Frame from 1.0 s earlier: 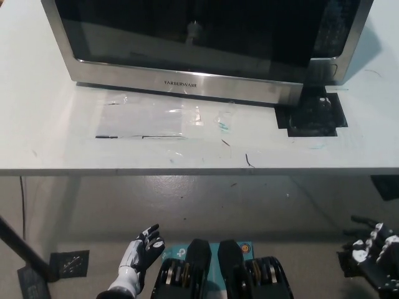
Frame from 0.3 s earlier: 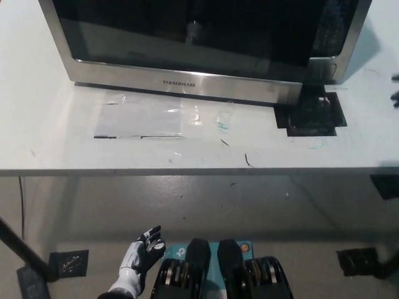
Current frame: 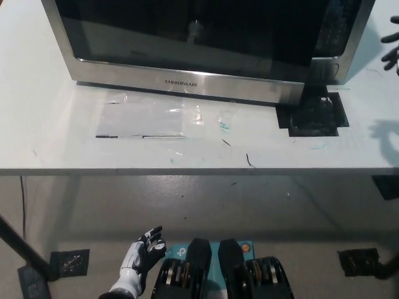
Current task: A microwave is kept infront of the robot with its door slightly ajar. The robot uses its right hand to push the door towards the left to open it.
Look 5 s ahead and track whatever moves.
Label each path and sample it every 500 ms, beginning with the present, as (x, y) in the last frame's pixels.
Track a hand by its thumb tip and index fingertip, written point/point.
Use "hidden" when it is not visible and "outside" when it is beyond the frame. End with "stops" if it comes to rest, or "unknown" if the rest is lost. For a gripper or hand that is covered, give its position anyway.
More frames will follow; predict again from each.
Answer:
microwave door with steel trim: (184, 39) (184, 39) (184, 39) (177, 43) (170, 57) (164, 80) (144, 99) (110, 113) (78, 125) (62, 131) (56, 132)
left robot hand: (164, 244)/(161, 227) (166, 244)/(160, 226) (167, 244)/(165, 227) (168, 244)/(163, 226) (169, 242)/(166, 225) (170, 238)/(169, 222) (170, 238)/(169, 222) (171, 240)/(170, 223) (170, 240)/(171, 224) (173, 240)/(174, 224) (176, 240)/(177, 224)
right robot hand: (385, 69)/(391, 19) (349, 68)/(352, 33) (334, 66)/(343, 35) (308, 61)/(317, 29) (292, 86)/(302, 50) (267, 136)/(275, 98) (230, 180)/(227, 145) (186, 211)/(169, 187) (156, 231)/(133, 214) (199, 237)/(183, 219) (273, 237)/(263, 211)

